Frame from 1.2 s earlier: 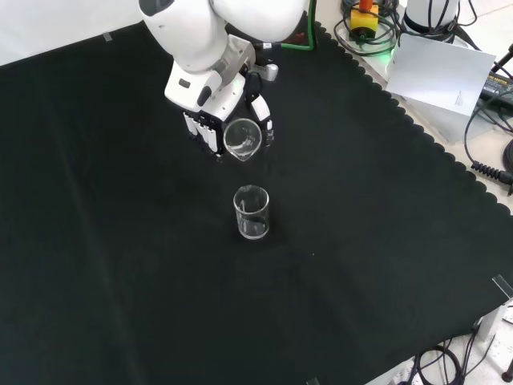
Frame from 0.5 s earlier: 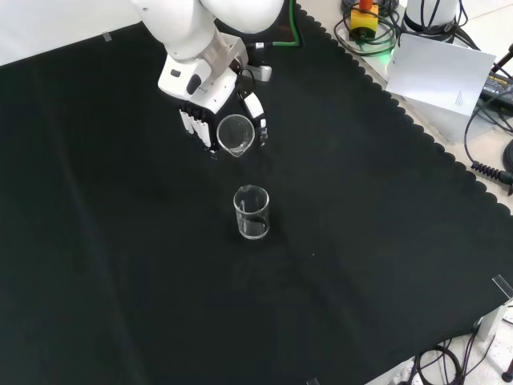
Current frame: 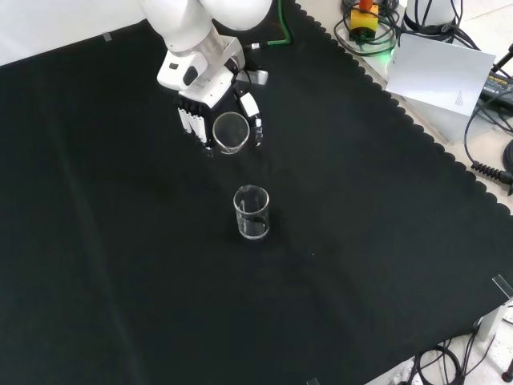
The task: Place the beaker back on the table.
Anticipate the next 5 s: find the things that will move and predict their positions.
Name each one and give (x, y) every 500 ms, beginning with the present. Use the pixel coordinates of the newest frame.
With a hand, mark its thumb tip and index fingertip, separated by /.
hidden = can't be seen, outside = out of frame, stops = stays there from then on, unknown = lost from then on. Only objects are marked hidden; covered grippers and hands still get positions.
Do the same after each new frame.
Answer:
clear glass beaker: (231, 133) (229, 138) (228, 149) (226, 159) (223, 164) (222, 165) (223, 166) (222, 165) (218, 164) (214, 164) (212, 166)
five-fingered robot hand: (258, 143)/(210, 153) (255, 148)/(209, 157) (253, 158)/(209, 167) (251, 168)/(208, 176) (248, 173)/(206, 180) (247, 174)/(204, 181) (247, 175)/(205, 182) (246, 174)/(204, 180) (242, 172)/(199, 177) (236, 172)/(194, 179) (234, 171)/(185, 180)

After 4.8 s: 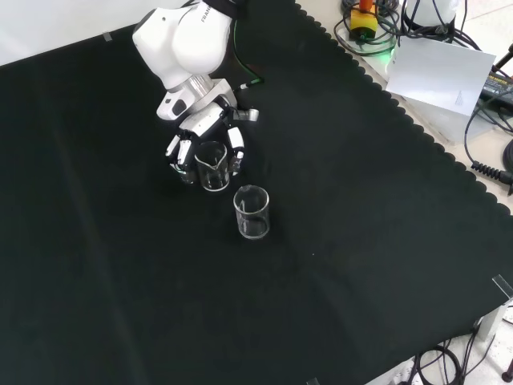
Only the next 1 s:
five-fingered robot hand: (234, 173)/(189, 181) (233, 168)/(178, 177) (232, 152)/(168, 156)

